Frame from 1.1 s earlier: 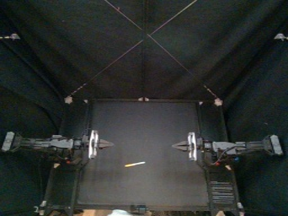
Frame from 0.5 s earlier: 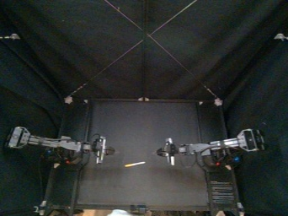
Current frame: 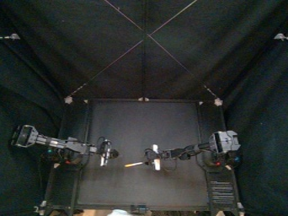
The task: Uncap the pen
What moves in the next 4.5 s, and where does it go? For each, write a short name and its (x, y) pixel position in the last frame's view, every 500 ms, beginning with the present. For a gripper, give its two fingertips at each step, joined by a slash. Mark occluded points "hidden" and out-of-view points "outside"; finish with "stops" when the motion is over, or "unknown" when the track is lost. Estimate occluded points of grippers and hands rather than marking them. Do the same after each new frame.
white pen body: (136, 164) (137, 165) (137, 165) (135, 160) (133, 153) (133, 151) (134, 150) (136, 150) (140, 149) (142, 148)
orange pen cap: (129, 165) (129, 166) (129, 166) (126, 160) (124, 153) (124, 150) (124, 149) (123, 149) (120, 149) (118, 149)
left gripper: (119, 154)/(118, 156) (119, 152)/(119, 157) (120, 151)/(119, 158) (122, 150)/(121, 158) (124, 149)/(123, 157) (125, 147)/(124, 155) (125, 147)/(124, 152) (124, 147)/(123, 151) (120, 147)/(120, 150) (117, 147)/(117, 150)
right gripper: (144, 157)/(144, 164) (143, 160)/(143, 165) (142, 163)/(142, 166) (141, 159)/(141, 161) (140, 152)/(140, 154) (140, 150)/(140, 152) (141, 149)/(141, 151) (143, 148)/(143, 151) (147, 148)/(147, 150) (149, 147)/(149, 149)

